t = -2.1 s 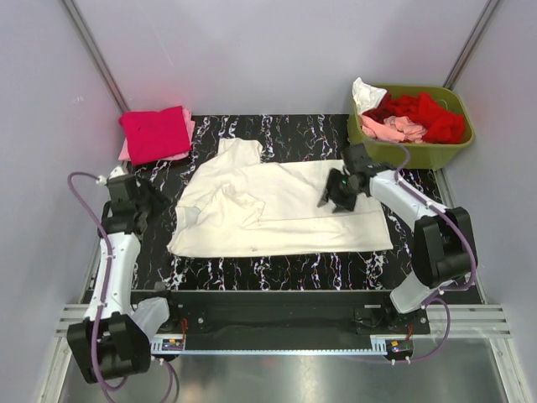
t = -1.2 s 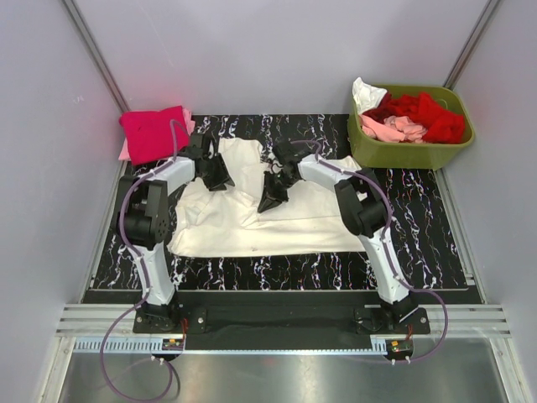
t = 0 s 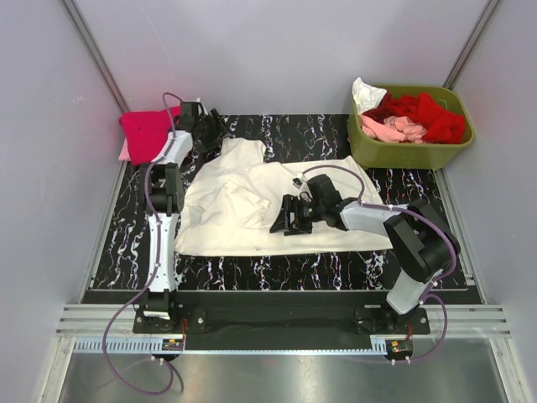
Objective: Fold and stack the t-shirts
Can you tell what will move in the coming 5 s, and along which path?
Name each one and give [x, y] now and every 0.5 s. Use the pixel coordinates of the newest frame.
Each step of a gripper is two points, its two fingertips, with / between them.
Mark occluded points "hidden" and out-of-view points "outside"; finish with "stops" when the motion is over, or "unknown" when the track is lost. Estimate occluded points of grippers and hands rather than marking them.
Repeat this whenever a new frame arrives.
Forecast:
cream t-shirt: [277, 207] [277, 207] [279, 207] [288, 214] [287, 216] [286, 216] [286, 215] [282, 211] [274, 201] stops
robot's left gripper: [222, 142]/[233, 134] [240, 144]/[240, 144] [233, 138]/[234, 138] [215, 181]/[216, 181] [186, 195]/[186, 195] [185, 202]/[185, 202] [185, 200]/[186, 200] [195, 176]/[195, 176] [206, 143]/[206, 143] [194, 140]/[194, 140] [209, 156]/[209, 156]
robot's right gripper: [271, 230]/[284, 233] [272, 228]/[285, 231] [291, 207]/[303, 216] [314, 142]/[333, 150] [314, 155]/[333, 161] [320, 166]/[336, 169] [326, 163]/[335, 164] [331, 161]/[331, 161] [348, 132]/[348, 132] [347, 130]/[347, 130] [351, 137]/[351, 137]

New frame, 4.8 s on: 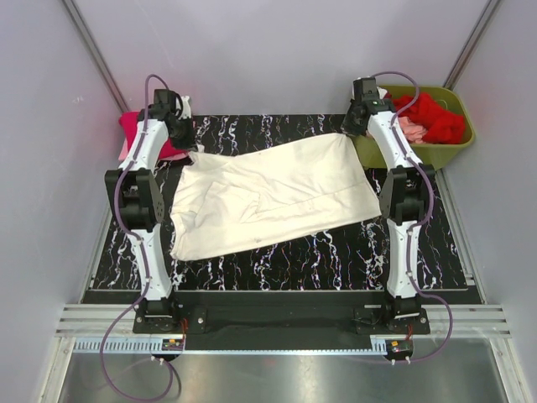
cream t-shirt: [274, 196] [276, 200] [277, 207] [278, 212] [280, 213] [280, 213] [284, 204] stops
robot's left gripper: [197, 149]/[198, 149] [210, 162]/[210, 162] [200, 180]/[201, 180] [206, 196]/[207, 196] [191, 224]/[211, 223] [199, 230]/[216, 226] [213, 197]/[229, 194] [233, 133]/[257, 128] [190, 171]/[219, 168] [194, 199]/[222, 193] [207, 195]/[233, 189]
robot's right gripper: [347, 133]/[347, 133] [357, 139]/[357, 139] [365, 156]/[365, 156] [372, 165]/[372, 165] [375, 180]/[394, 196] [338, 175]/[356, 186] [318, 214]/[336, 221] [272, 212]/[298, 210] [295, 209]/[320, 210] [279, 237]/[300, 243] [246, 222]/[268, 226]

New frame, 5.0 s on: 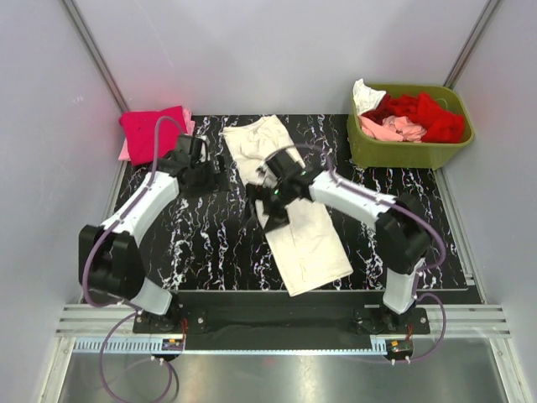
cream t-shirt: [288, 206] [288, 206] [288, 204] [283, 199] [283, 198] [283, 198] [283, 199] [283, 202] [283, 187] [283, 175] [283, 171]
robot's left gripper: [206, 194]/[232, 189] [237, 187]/[260, 181] [249, 167]/[270, 160] [244, 145]/[264, 136] [237, 216]/[261, 209] [246, 262]/[270, 258] [266, 274]/[274, 272] [263, 272]/[263, 272] [264, 260]/[264, 260] [256, 195]/[256, 195] [257, 174]/[257, 174]
robot's right gripper: [243, 227]/[264, 232] [302, 231]/[324, 234] [286, 254]/[302, 262] [273, 246]/[291, 251] [318, 259]/[334, 263] [319, 260]/[331, 263] [322, 262]/[330, 264] [326, 268]/[326, 268] [319, 257]/[319, 257] [317, 195]/[317, 195] [314, 170]/[314, 170]

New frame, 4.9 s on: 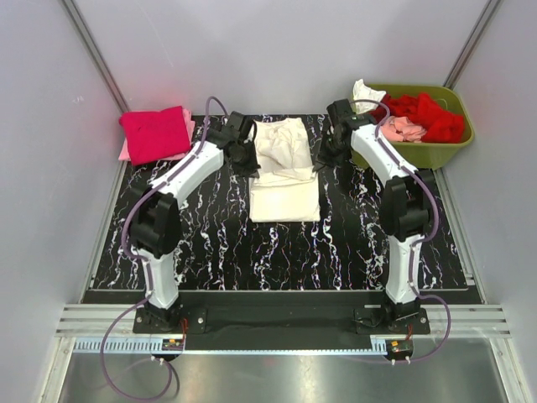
cream t-shirt: [283, 171] [283, 170] [283, 170] [283, 170] [283, 170] [282, 168] [282, 168] [282, 168] [283, 171] [282, 211] [281, 215]
robot's left gripper: [257, 176]/[257, 176] [248, 172]/[260, 167] [233, 162]/[252, 154] [256, 188]/[269, 185] [259, 176]/[272, 172] [229, 169]/[248, 160] [241, 222]/[260, 214] [257, 219]/[267, 215] [268, 222]/[268, 222] [272, 256]/[272, 256] [250, 243]/[251, 243]
robot's right gripper: [315, 171]/[315, 171] [304, 166]/[315, 172] [313, 167]/[322, 172] [304, 186]/[309, 188] [299, 171]/[305, 174] [311, 161]/[323, 171] [318, 205]/[331, 214] [319, 205]/[326, 210] [321, 212]/[321, 212] [321, 245]/[321, 245] [321, 223]/[321, 223]

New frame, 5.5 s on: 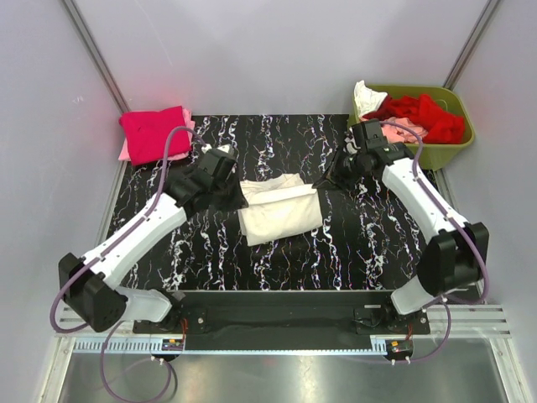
cream t-shirt: [279, 210] [277, 200] [270, 192] [256, 189] [248, 191] [240, 196] [240, 196] [241, 195] [243, 197] stops
robot's left gripper: [246, 204]/[246, 204] [246, 192]/[246, 192] [236, 185]/[237, 185] [225, 185]/[225, 185] [207, 178]/[230, 171] [237, 167]/[260, 164] [222, 186]/[246, 181] [235, 196]/[251, 194] [257, 216]/[266, 215] [256, 219]/[270, 217] [232, 196]/[245, 194]
robot's right gripper: [315, 187]/[315, 187] [308, 170]/[308, 170] [288, 161]/[288, 161] [284, 160]/[296, 173] [278, 191]/[291, 202] [287, 216]/[297, 222] [262, 178]/[263, 179] [265, 181]/[265, 181] [266, 179]/[266, 179] [266, 172]/[270, 178] [269, 178]/[274, 184]

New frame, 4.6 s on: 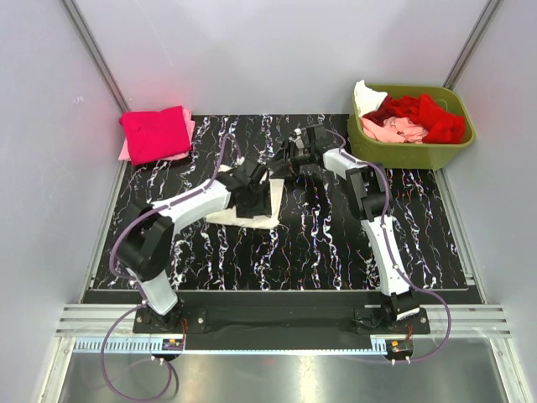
cream t-shirt: [244, 198] [244, 198] [245, 200] [245, 200] [246, 200] [246, 200] [246, 201] [249, 203] [231, 183] [204, 151] [185, 128]
robot's left gripper: [253, 216]/[269, 214] [228, 200]/[240, 197] [231, 223]/[239, 220] [217, 206]/[233, 202] [205, 176]/[216, 172] [214, 178]/[227, 171] [217, 177]/[227, 170] [232, 180]/[236, 178] [225, 158]/[225, 158] [193, 115]/[193, 115] [167, 96]/[167, 96]
robot's right gripper: [265, 167]/[271, 177] [265, 188]/[269, 193] [268, 216]/[270, 218] [268, 219]/[279, 229] [271, 247]/[284, 255] [267, 242]/[279, 250] stops

